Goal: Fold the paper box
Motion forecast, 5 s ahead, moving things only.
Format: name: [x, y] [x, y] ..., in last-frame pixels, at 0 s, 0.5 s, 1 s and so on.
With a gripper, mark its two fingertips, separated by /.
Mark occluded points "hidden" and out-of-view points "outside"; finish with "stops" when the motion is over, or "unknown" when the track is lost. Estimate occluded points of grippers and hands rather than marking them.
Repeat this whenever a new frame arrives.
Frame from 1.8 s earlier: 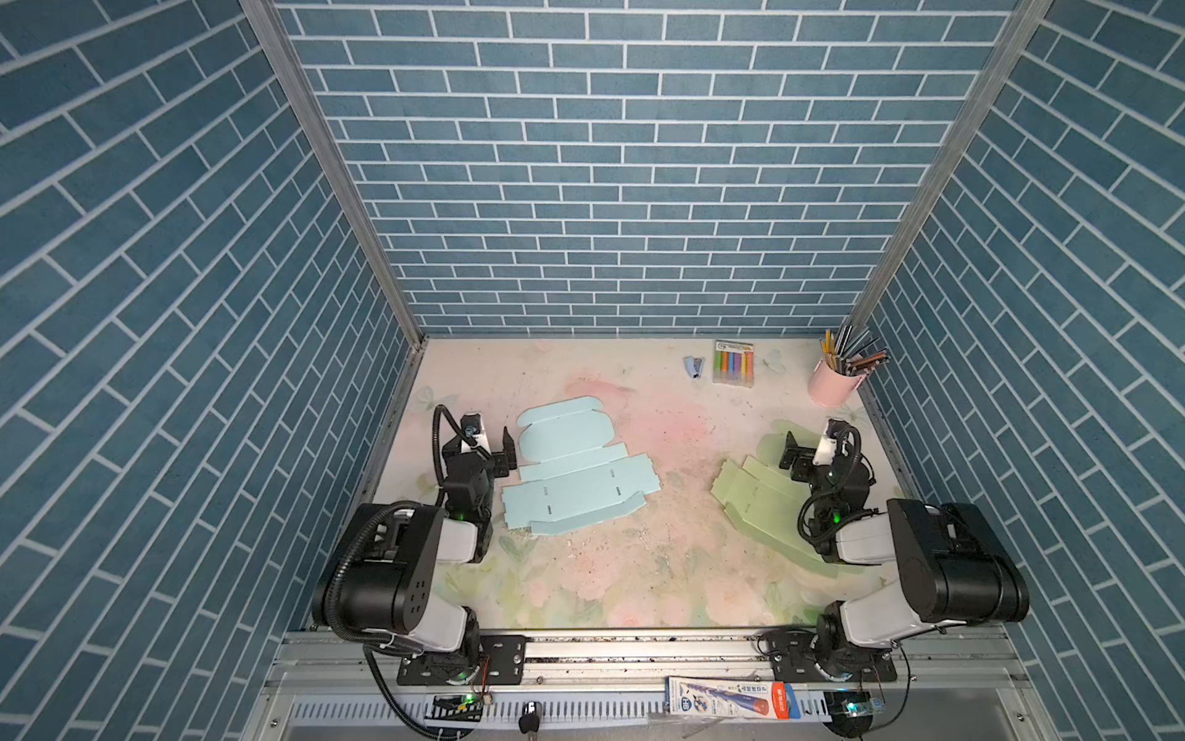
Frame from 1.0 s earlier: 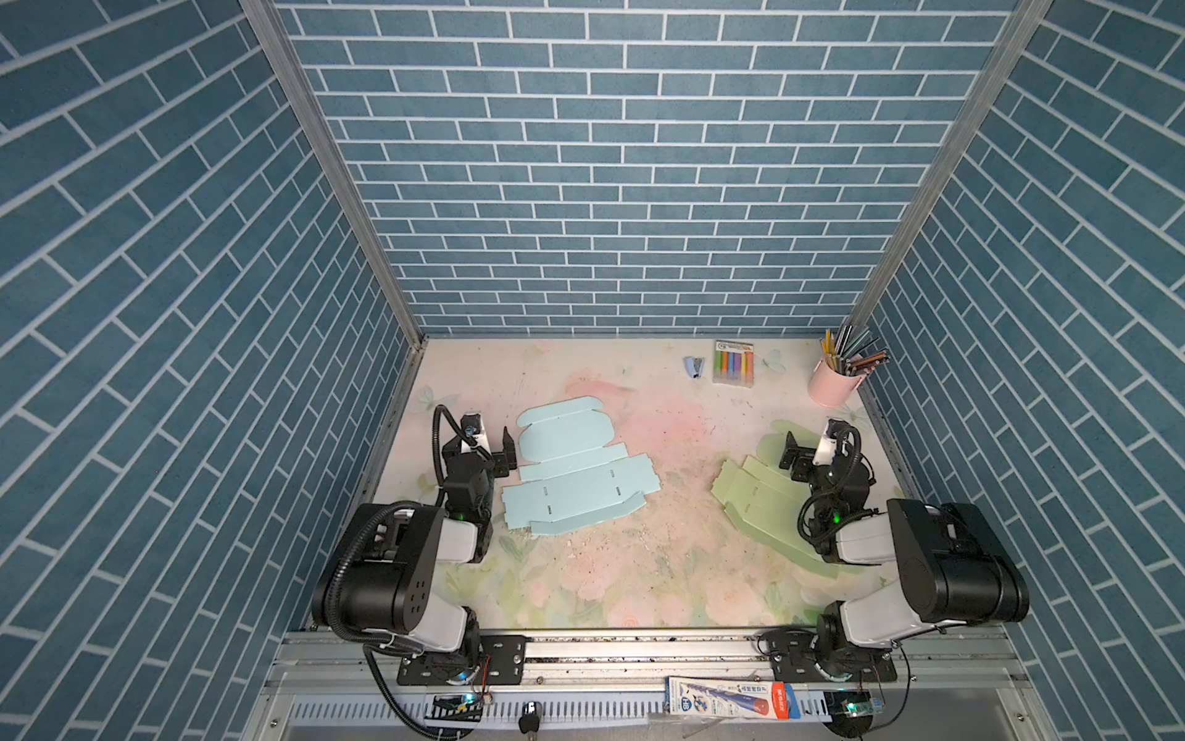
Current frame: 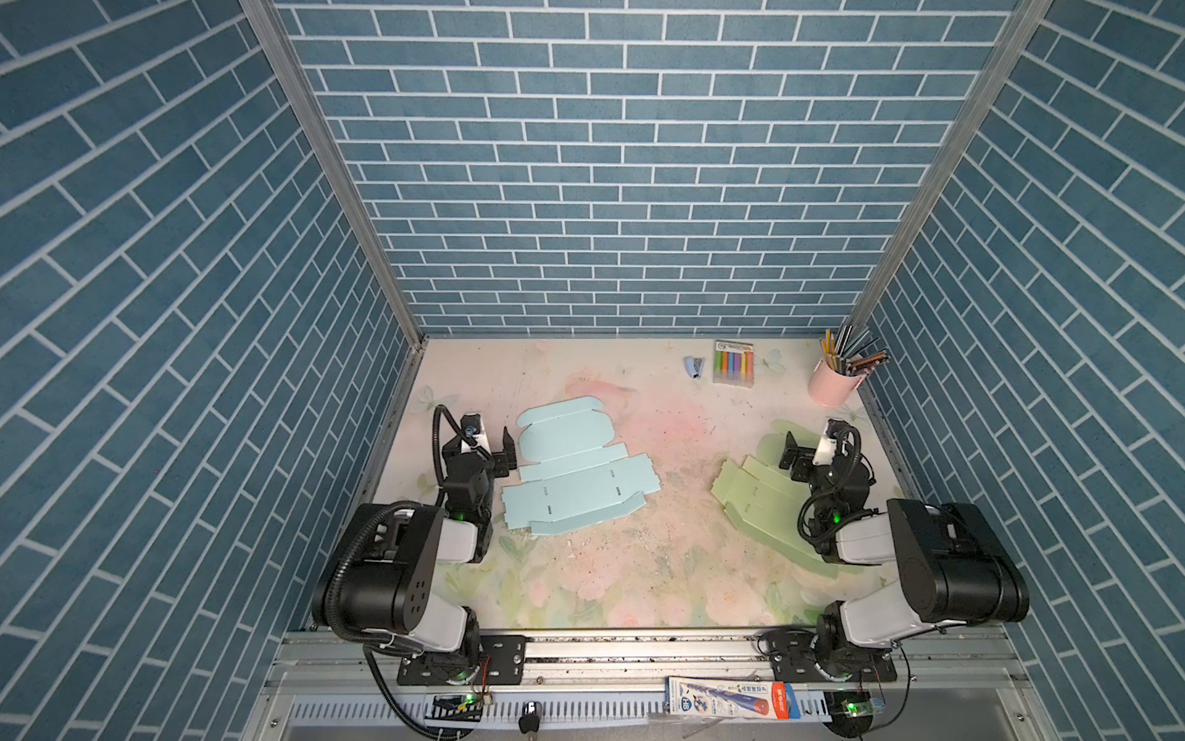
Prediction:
robot's left gripper: [463, 432]/[504, 429] [463, 432]/[504, 429] [458, 419]/[501, 415] [514, 413]/[553, 410] [565, 466]/[599, 467] [567, 505]/[602, 508] [588, 516]/[623, 523] [607, 517]/[640, 524] [564, 496]/[598, 497] [565, 523]/[594, 525] [593, 541]/[616, 545]
robot's right gripper: [791, 434]/[837, 441] [791, 434]/[836, 441] [791, 423]/[838, 427] [753, 407]/[796, 413] [659, 476]/[692, 470] [647, 502]/[678, 496] [652, 511]/[684, 506] [657, 505]/[688, 500] [642, 536]/[673, 525] [630, 541]/[658, 534] [635, 523]/[659, 523]

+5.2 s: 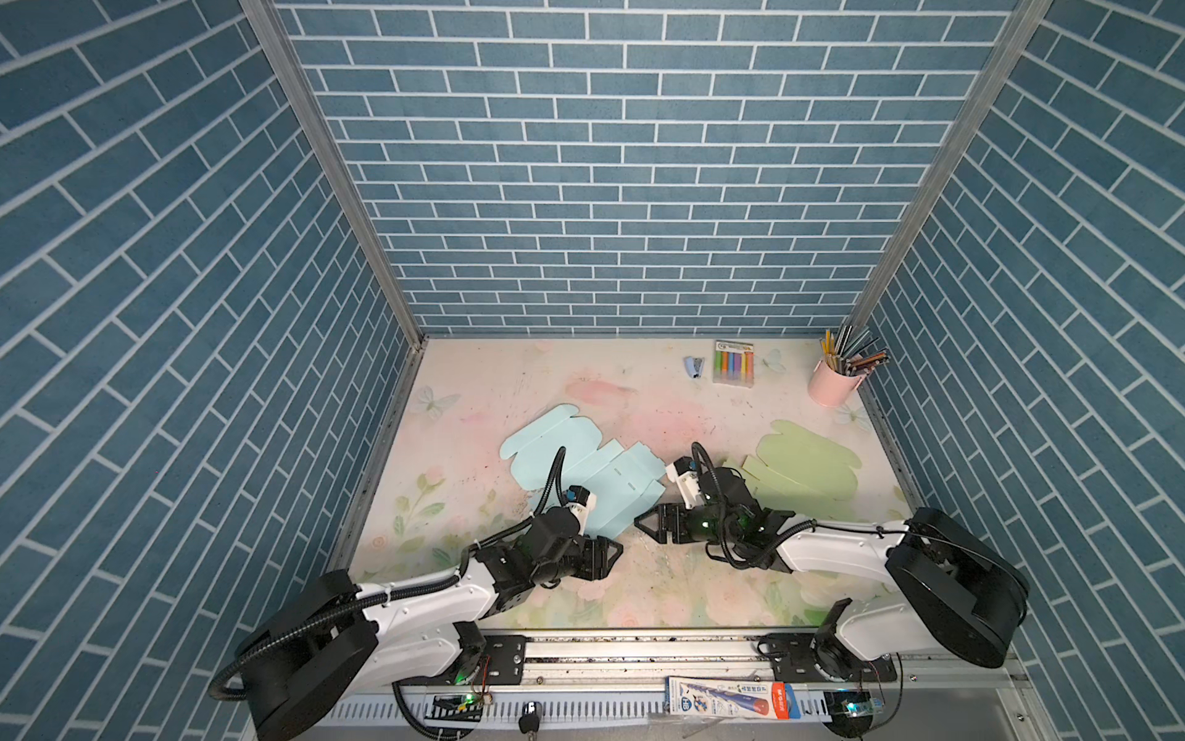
light blue paper box blank: [585, 480] [585, 482] [586, 485] [586, 488] [587, 492] [590, 495] [592, 499] [599, 503] [611, 509] [620, 512] [620, 518]
robot's left gripper: [598, 544]/[622, 549] [571, 529]/[601, 532] [566, 544]/[597, 546] [582, 555]/[610, 560] [621, 556]/[650, 565] [605, 541]/[633, 549] [580, 528]/[606, 535] [577, 524]/[601, 530] [573, 517]/[598, 523] [569, 517]/[596, 521] [577, 510]/[604, 514]
robot's right gripper: [636, 521]/[660, 520] [638, 524]/[661, 523] [635, 525]/[657, 523] [637, 529]/[660, 527] [647, 526]/[670, 526] [645, 515]/[666, 517] [641, 511]/[651, 513] [643, 496]/[647, 496] [663, 490]/[666, 489] stops

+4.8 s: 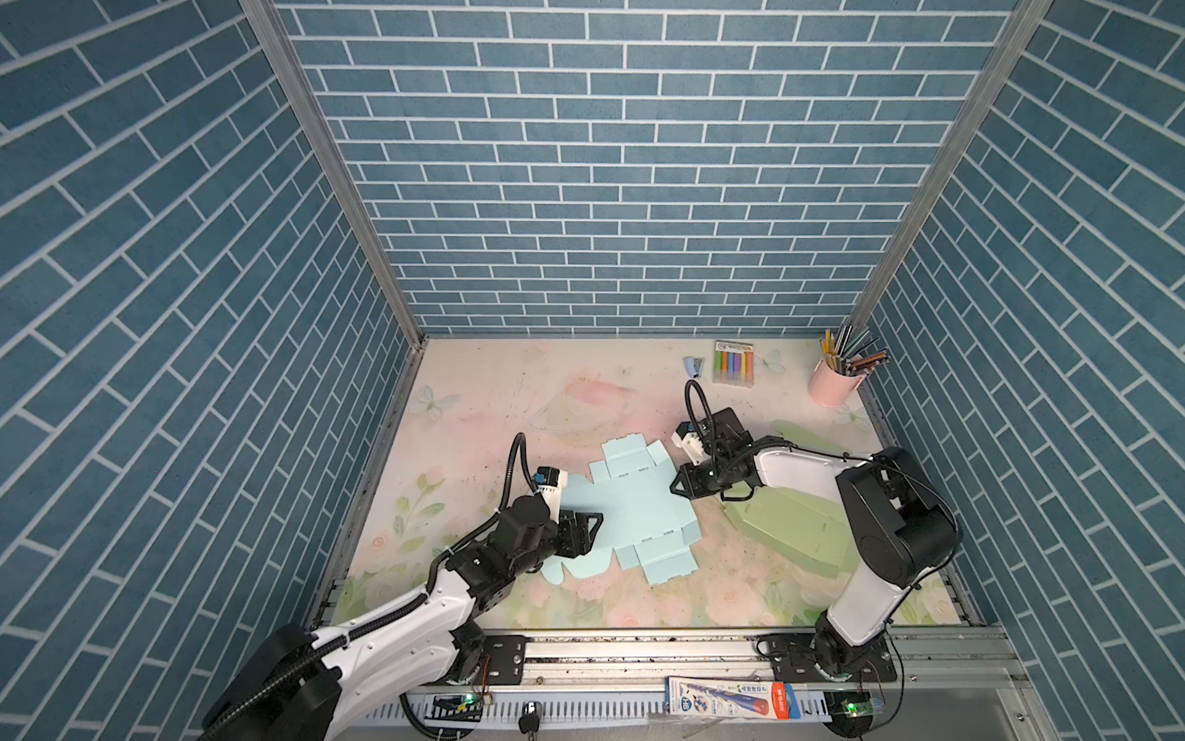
light blue paper box blank: [620, 513] [620, 525] [620, 535] [621, 534] stops
robot's left gripper: [574, 513]/[601, 517] [580, 502]/[595, 504] [597, 453]/[597, 453] [610, 441]/[611, 441] [623, 459]/[623, 459] [619, 475]/[619, 475] [596, 477]/[596, 477] [565, 483]/[565, 483] [571, 489]/[572, 489] [578, 490]/[578, 490] [592, 503]/[592, 503]

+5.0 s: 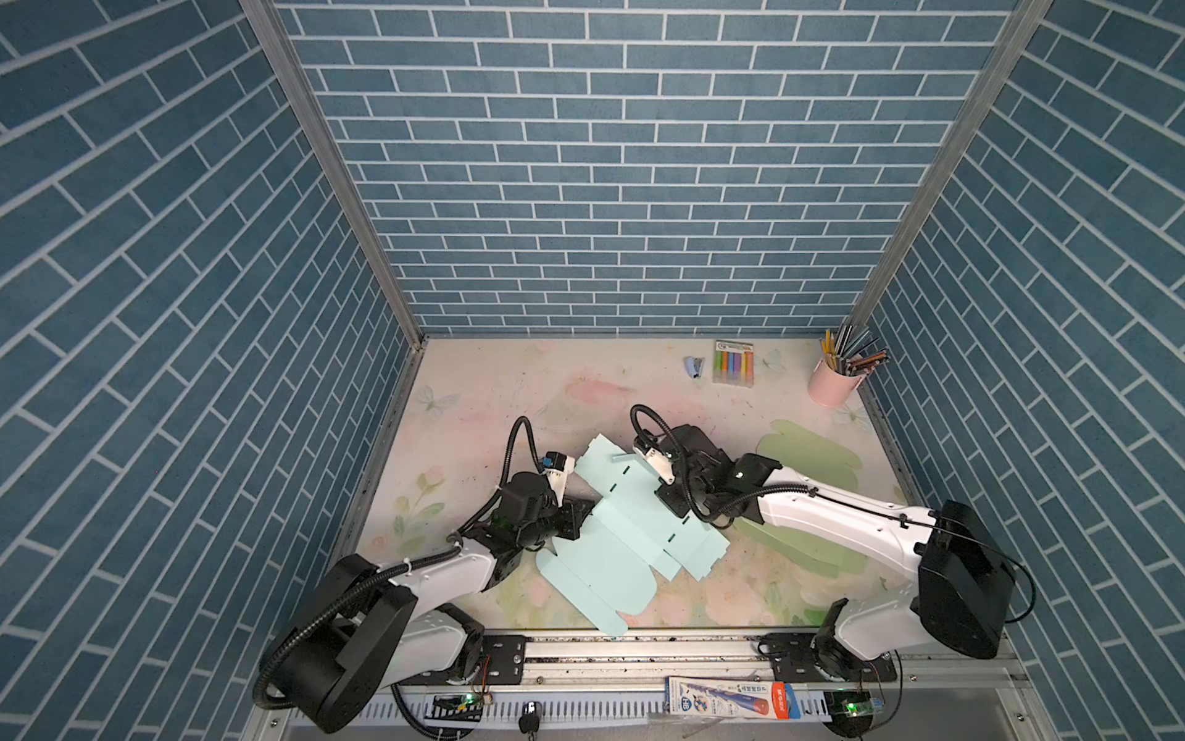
light blue paper box blank: [629, 532] [626, 535] [628, 534] [631, 536] [634, 540] [636, 542] [638, 546] [644, 549] stops
robot's left gripper: [593, 504]/[593, 504] [594, 505]/[594, 505] [582, 493]/[583, 493] [551, 442]/[551, 442] [560, 445]/[560, 445] [576, 467]/[576, 467] [587, 490]/[587, 490] [589, 517]/[589, 517] [586, 526]/[596, 530] [587, 531]/[600, 537] [592, 519]/[605, 528]
robot's right gripper: [662, 480]/[662, 480] [649, 481]/[649, 480] [657, 478]/[657, 478] [653, 479]/[653, 479] [644, 480]/[645, 480] [643, 481]/[643, 481] [641, 488]/[641, 487] [640, 497]/[640, 496] [638, 498]/[638, 497] [636, 504]/[636, 503] [639, 508]/[639, 507]

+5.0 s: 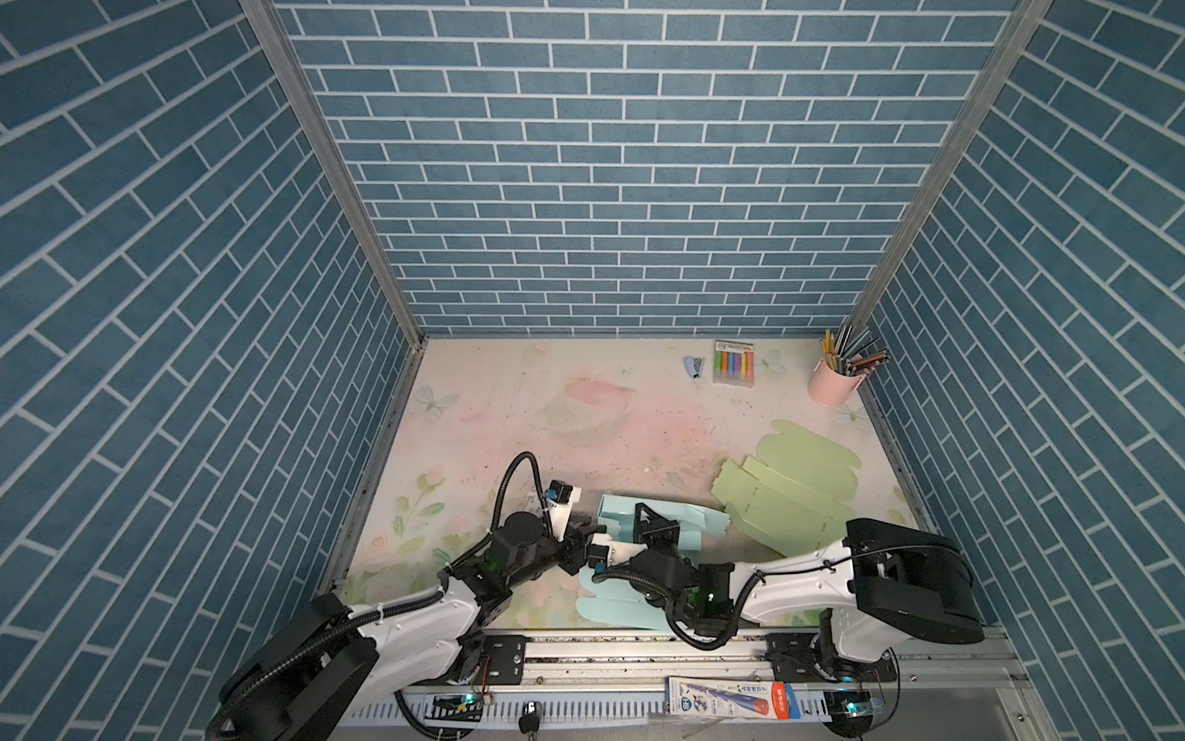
robot's left gripper: [591, 520]/[605, 529] [601, 518]/[610, 525] [603, 517]/[608, 521] [598, 511]/[601, 514] [602, 516]/[605, 518] [605, 511]/[611, 515] stops
robot's right gripper: [639, 507]/[639, 507] [640, 510]/[640, 509] [634, 522]/[636, 513] [616, 532]/[632, 502] [624, 488]/[641, 474] [621, 511]/[632, 504] stops

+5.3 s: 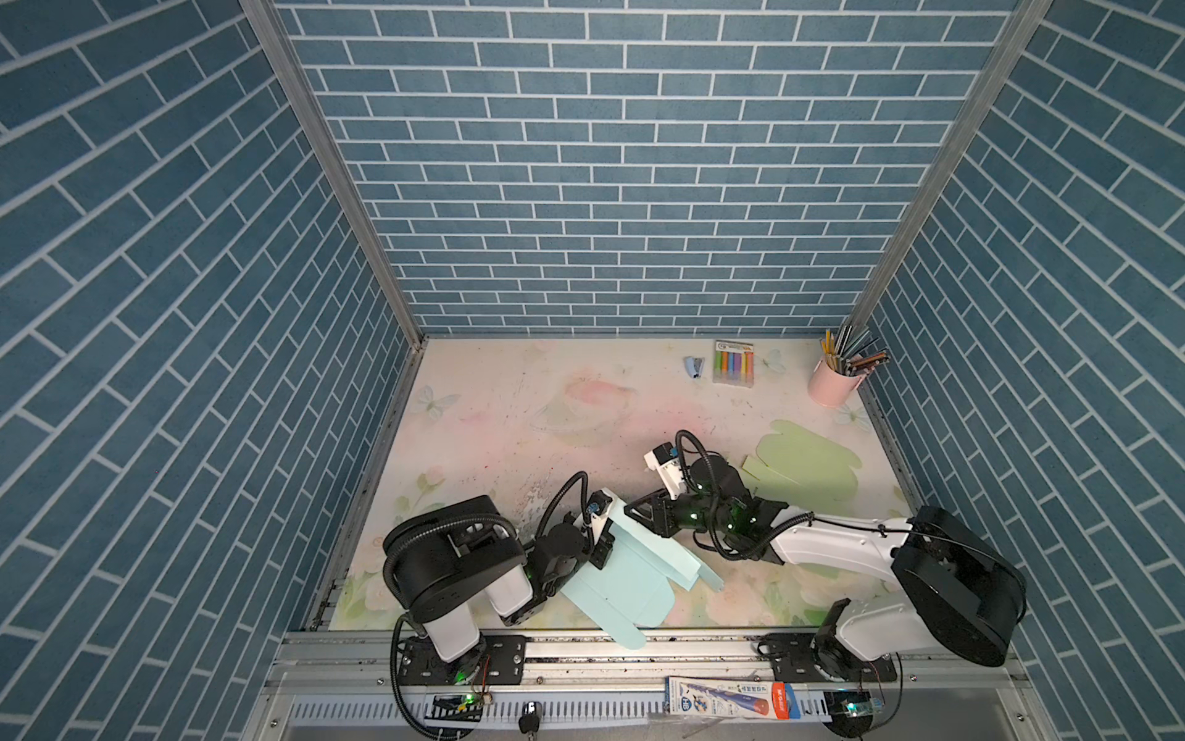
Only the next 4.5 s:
robot's right gripper: [625, 511]/[631, 508] [630, 514]/[641, 509] [660, 485]/[670, 483] [653, 513]/[660, 511] [644, 525]/[649, 522] [642, 524]/[647, 521] [641, 524]/[646, 522] [645, 522]/[650, 519] [647, 522]/[652, 520] [675, 470]/[681, 467]

